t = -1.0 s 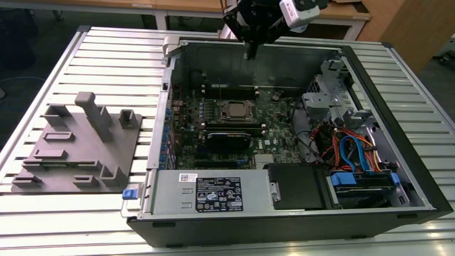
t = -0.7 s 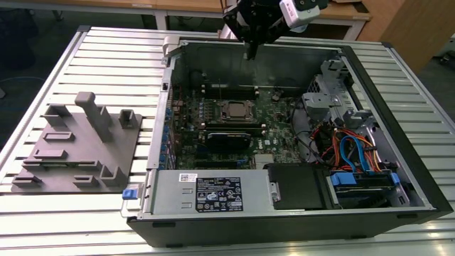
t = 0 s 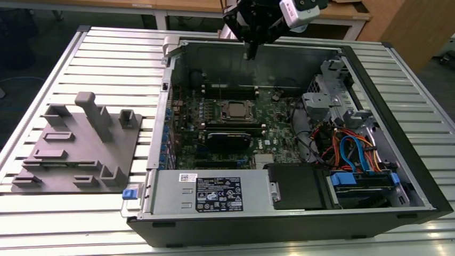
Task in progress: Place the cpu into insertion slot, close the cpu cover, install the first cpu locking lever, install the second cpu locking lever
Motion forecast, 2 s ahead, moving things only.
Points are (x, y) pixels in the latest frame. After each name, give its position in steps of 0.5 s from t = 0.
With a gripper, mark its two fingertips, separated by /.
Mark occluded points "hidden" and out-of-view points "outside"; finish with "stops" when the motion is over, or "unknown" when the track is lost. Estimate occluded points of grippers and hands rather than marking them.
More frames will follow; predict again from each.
gripper: (249, 65)/(249, 65) (249, 66)/(249, 66) (249, 69)/(249, 69) (248, 72)/(248, 72) (248, 75)/(247, 75)

